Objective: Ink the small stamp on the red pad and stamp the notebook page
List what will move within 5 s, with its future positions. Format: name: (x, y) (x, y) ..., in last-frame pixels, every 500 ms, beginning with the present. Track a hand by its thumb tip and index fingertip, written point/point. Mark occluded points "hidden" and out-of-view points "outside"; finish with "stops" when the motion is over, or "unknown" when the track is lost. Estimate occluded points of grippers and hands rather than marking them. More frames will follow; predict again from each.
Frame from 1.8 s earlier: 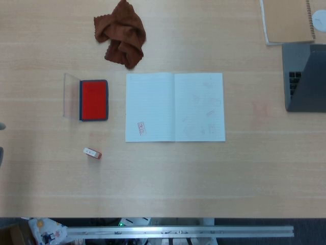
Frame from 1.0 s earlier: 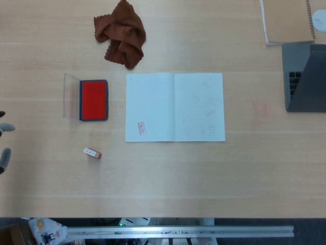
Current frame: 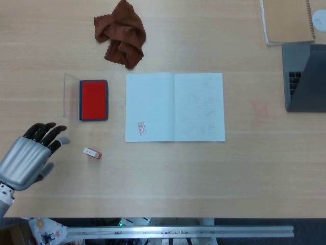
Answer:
silver five-fingered robot hand: (51, 165)/(68, 141) (59, 163)/(75, 142) (61, 161)/(79, 139) (66, 160)/(83, 139) (75, 161)/(91, 142) (80, 160)/(95, 143) (83, 159)/(96, 145) (86, 158)/(97, 146) (87, 158)/(97, 147) (88, 158)/(96, 148) (89, 158)/(95, 151)

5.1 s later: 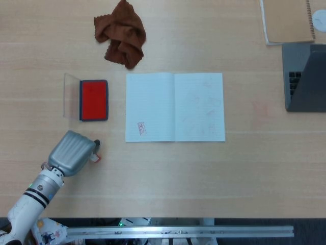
small white and red stamp: (93, 156) (93, 156) (97, 153) (109, 137) (117, 121) (107, 107) (97, 106) (95, 106) (94, 105) (98, 107) (112, 113)
silver five-fingered robot hand: (89, 158)/(95, 151) (89, 157)/(95, 152) (92, 154)/(99, 148) (103, 138)/(110, 131) (111, 122)/(120, 115) (102, 108)/(111, 101) (92, 107)/(101, 100) (90, 106)/(98, 100) (89, 106)/(97, 100) (92, 108)/(100, 102) (106, 114)/(114, 107)

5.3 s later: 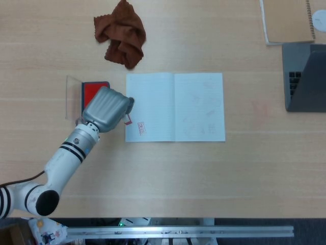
small white and red stamp: (126, 117) (136, 112) (140, 109) (138, 110) (138, 110) (138, 111) (132, 116) (113, 131) (106, 139) stops
silver five-fingered robot hand: (120, 118)/(128, 111) (131, 112)/(138, 106) (135, 110)/(142, 104) (133, 111)/(141, 105) (133, 111)/(141, 105) (133, 112)/(141, 106) (126, 116)/(135, 109) (108, 132)/(117, 125) (101, 139)/(109, 134) (99, 141)/(107, 134) (97, 143)/(109, 131)

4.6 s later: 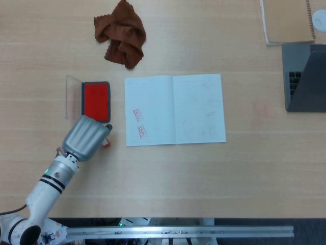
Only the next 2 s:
silver five-fingered robot hand: (99, 141)/(107, 134) (97, 143)/(109, 131) (79, 129)/(91, 113) (54, 119)/(63, 96) (10, 126)/(8, 89)

